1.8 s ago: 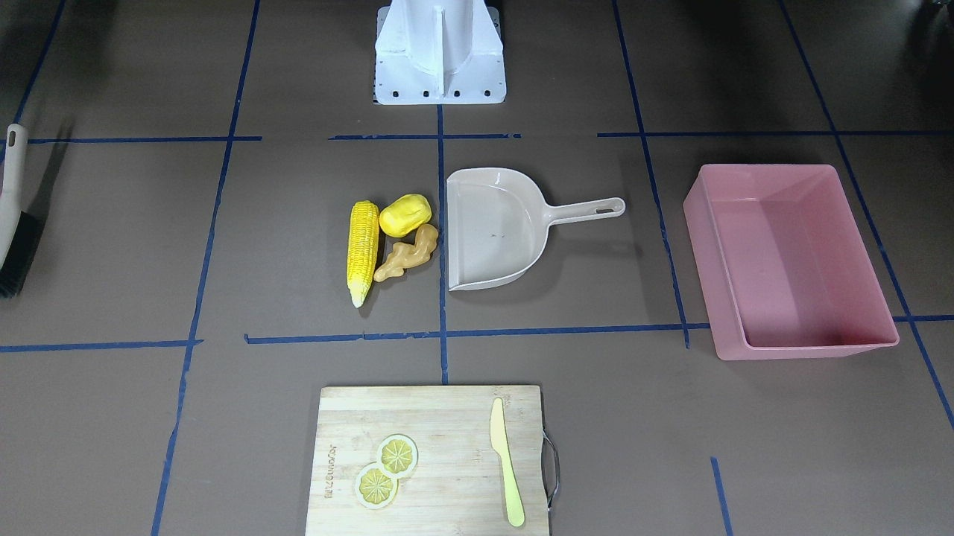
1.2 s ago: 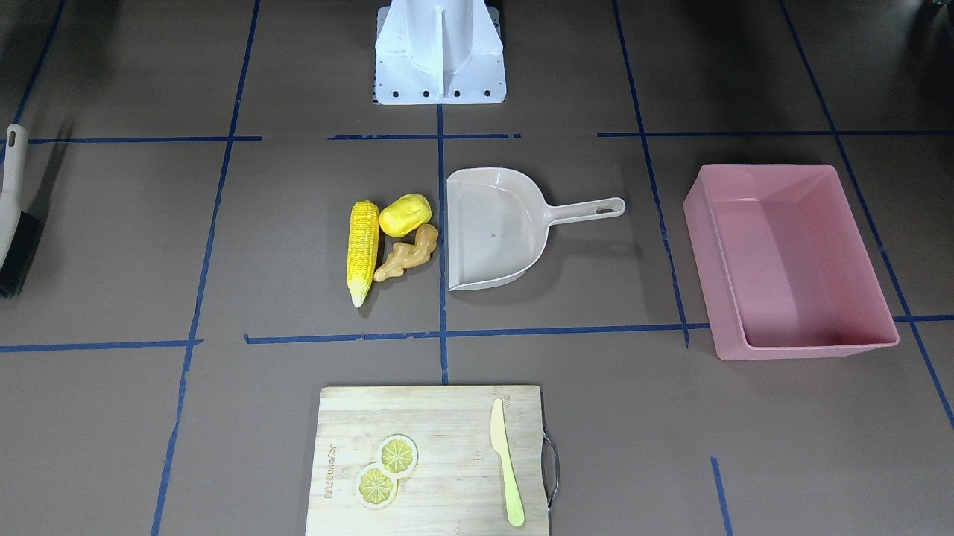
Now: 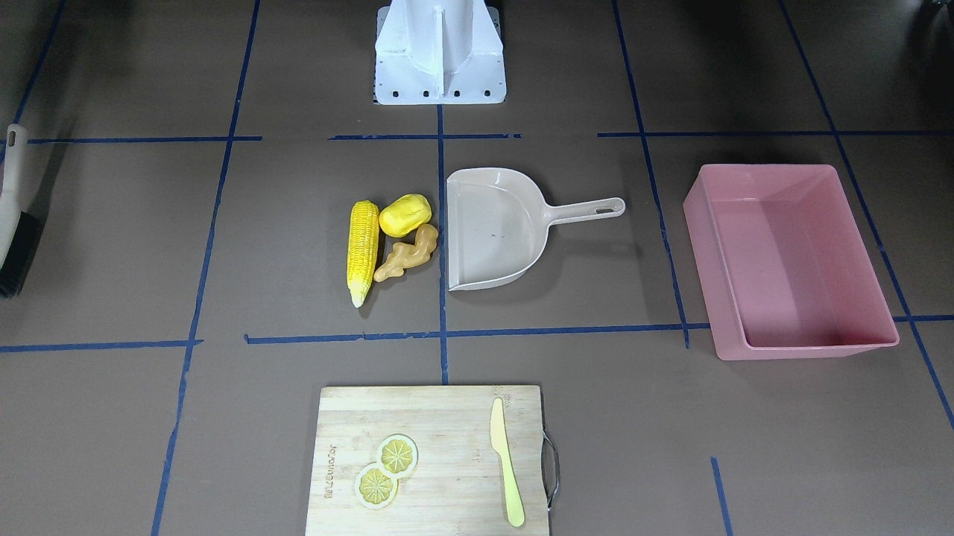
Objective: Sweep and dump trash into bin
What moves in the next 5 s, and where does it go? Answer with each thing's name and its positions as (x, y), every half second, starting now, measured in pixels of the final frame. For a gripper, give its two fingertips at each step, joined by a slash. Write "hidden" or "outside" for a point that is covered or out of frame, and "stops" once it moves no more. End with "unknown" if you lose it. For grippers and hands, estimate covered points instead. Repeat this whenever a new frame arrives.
white hand brush with black bristles: (13, 223) (13, 223) (13, 223) (13, 223) (13, 223) (11, 223) (21, 227) (47, 234) (68, 239) (84, 241) (87, 241)
robot's left gripper: outside outside outside outside outside outside outside outside (892, 266)/(836, 220) (731, 265)/(695, 210) (626, 236)/(609, 181)
robot's right gripper: outside outside outside (18, 188)/outside (36, 191)/outside (22, 196)/(7, 197) (31, 198)/(15, 199) (54, 200)/(38, 201) (96, 207)/(80, 208) (102, 208)/(85, 210) (104, 208)/(88, 210)

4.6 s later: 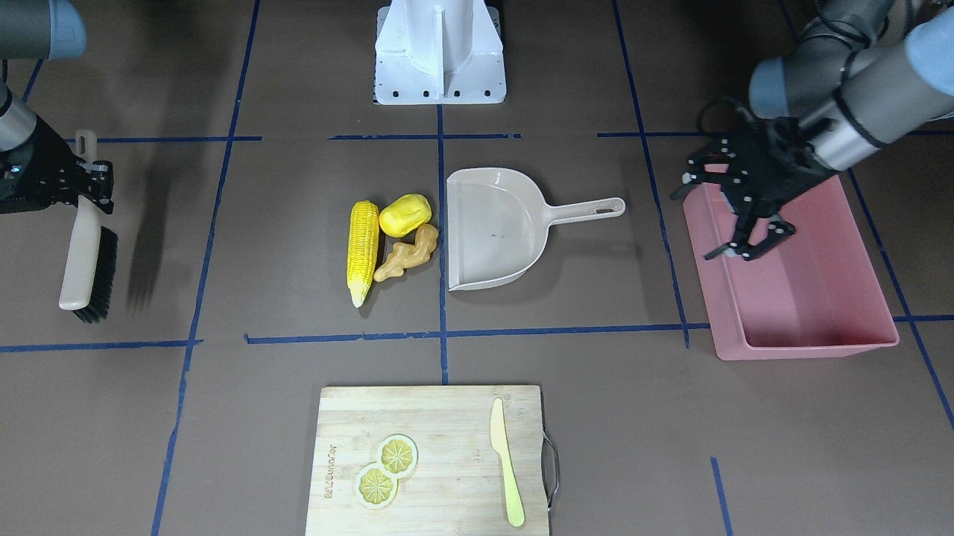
white hand brush with black bristles: (86, 241) (88, 241) (89, 241) (89, 241) (89, 241) (89, 241) (89, 241) (89, 241) (89, 241) (92, 241) (115, 237)
white dustpan: (510, 226) (510, 226) (510, 226) (510, 226) (510, 226) (510, 226) (511, 226) (516, 230) (525, 236) (531, 241) (525, 236)
robot's left gripper: (710, 261)/(678, 206) (617, 234)/(601, 180) (578, 226)/(568, 177) (575, 228)/(567, 181) (570, 234)/(563, 189) (567, 236)/(560, 191) (566, 237)/(559, 198) (557, 229)/(554, 208) (569, 236)/(565, 220) (585, 242)/(580, 225) (577, 233)/(573, 217)

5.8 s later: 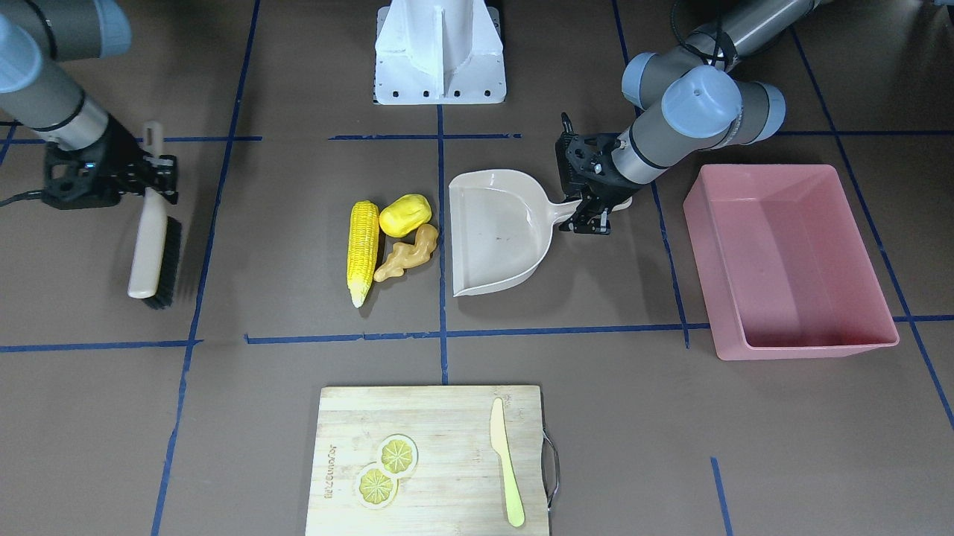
white hand brush with black bristles: (153, 231) (230, 209) (289, 194) (313, 192) (337, 191) (356, 191) (376, 189) (396, 187) (415, 185) (433, 183) (442, 181)
yellow corn cob: (362, 252) (362, 252) (362, 252) (362, 252) (364, 252) (383, 255) (405, 255) (426, 255) (443, 254) (459, 253) (468, 254)
yellow lemon-like toy: (405, 214) (405, 214) (405, 214) (405, 214) (407, 214) (421, 213) (439, 208) (457, 204) (475, 201) (493, 199) (501, 198)
tan ginger root: (408, 255) (408, 255) (408, 255) (408, 255) (410, 255) (423, 259) (436, 266) (450, 272) (467, 268) (484, 264) (493, 262)
robot's right gripper: (169, 199)/(154, 200) (256, 186)/(242, 186) (308, 169)/(295, 169) (329, 166)/(316, 166) (350, 168)/(337, 169) (369, 173)/(356, 174) (385, 171)/(372, 172) (406, 170)/(393, 172) (425, 169)/(412, 171) (446, 167)/(433, 170) (451, 169)/(439, 172)

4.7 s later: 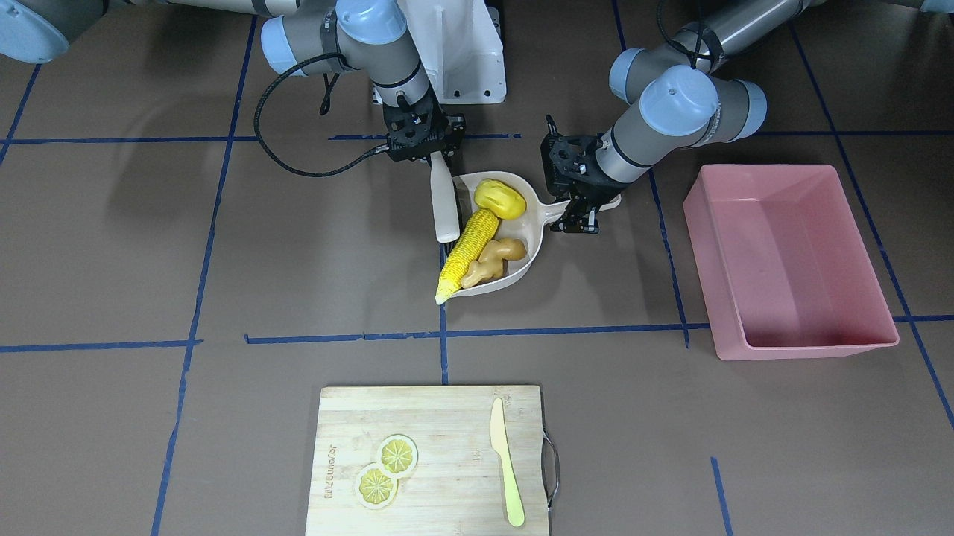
white hand brush with black bristles: (441, 182) (443, 181) (438, 181) (421, 184) (404, 186) (390, 194) (379, 204) (371, 211) stops
white dustpan: (504, 229) (504, 229) (504, 229) (504, 227) (504, 226) (520, 224) (548, 222) (591, 224) (667, 237) (750, 250) (833, 264)
yellow corn cob: (467, 253) (468, 254) (469, 254) (468, 252) (467, 250) (482, 248) (511, 247) (556, 252) (638, 268) (731, 282) (825, 295)
yellow lemon-like toy: (501, 198) (501, 198) (501, 197) (501, 196) (501, 194) (515, 191) (540, 187) (579, 187) (650, 195) (730, 207) (809, 219)
tan ginger root: (492, 262) (495, 262) (496, 261) (496, 259) (495, 257) (513, 255) (544, 254) (592, 259) (674, 273) (768, 284) (862, 294)
robot's left gripper: (552, 231)/(550, 215) (552, 231)/(550, 215) (552, 231)/(550, 215) (553, 231)/(551, 215) (554, 229)/(551, 213) (551, 222)/(548, 206) (579, 217)/(575, 201) (649, 223)/(643, 205) (727, 227)/(719, 208) (840, 238)/(829, 218) (929, 246)/(914, 227)
robot's right gripper: (449, 168)/(436, 171) (453, 168)/(440, 171) (446, 162)/(433, 165) (433, 159)/(420, 161) (414, 161)/(400, 162) (393, 183)/(379, 183) (380, 194)/(365, 194) stops

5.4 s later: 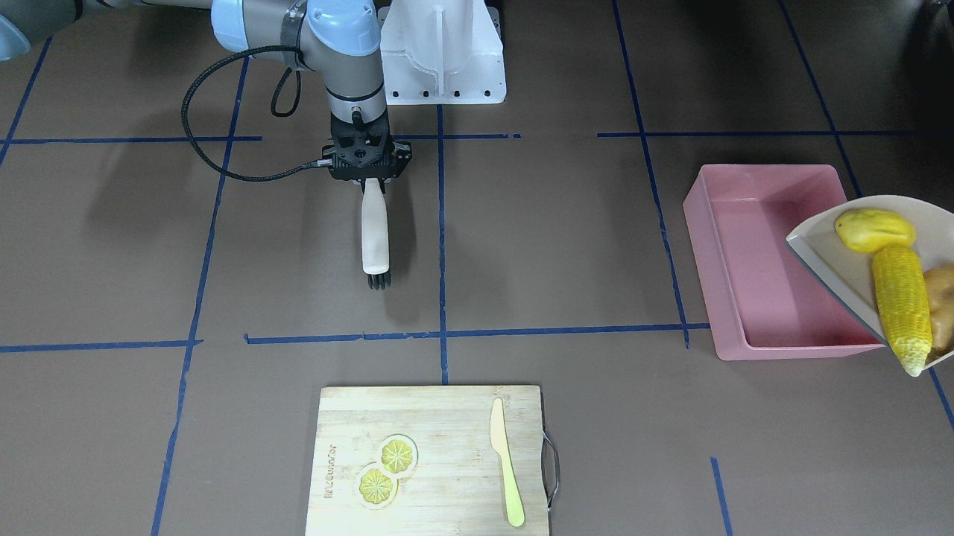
white dustpan: (902, 275) (901, 275) (900, 275) (901, 275) (908, 272) (919, 268) (933, 265) (930, 267) (927, 268) (908, 270) (869, 263)
yellow corn cob: (902, 307) (841, 286) (779, 266) (730, 250) (723, 248) stops
yellow lemon-like toy: (875, 229) (874, 232) (874, 235) (873, 236) (872, 233) (866, 230) (845, 230) (802, 246) (758, 261) stops
tan ginger root: (939, 302) (928, 302) (918, 301) (911, 300) (920, 299) (910, 292) (857, 276) (815, 288) (773, 300) stops

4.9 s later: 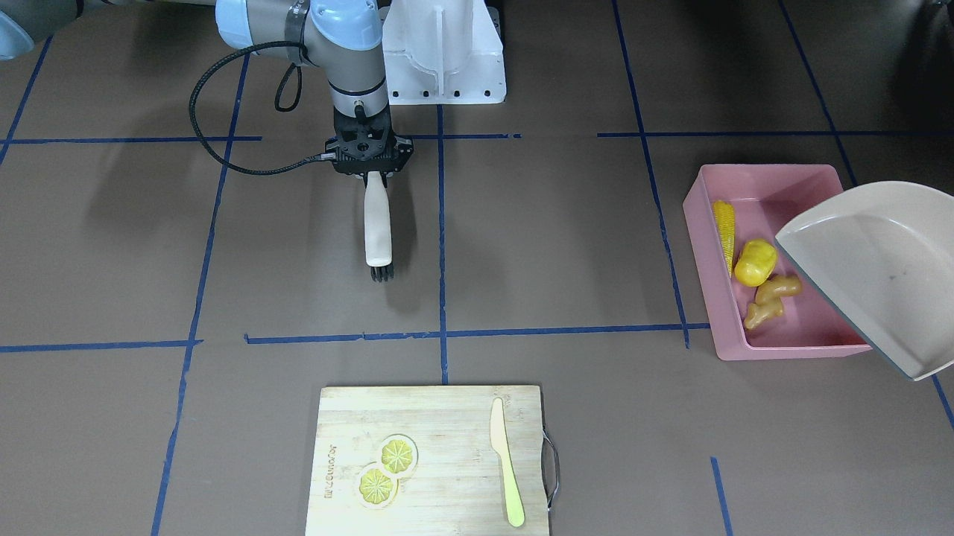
white dustpan: (894, 271) (804, 244) (715, 226) (626, 213) (562, 207) (537, 210) (511, 213) stops
robot's left gripper: outside (902, 217)/(884, 196) (752, 207)/(743, 187) (660, 208)/(656, 190) (606, 215)/(604, 198) (570, 218)/(568, 202) (557, 220)/(556, 204) (557, 231)/(554, 200) (561, 232)/(556, 185) (607, 250)/(587, 200) (739, 290)/(694, 242)

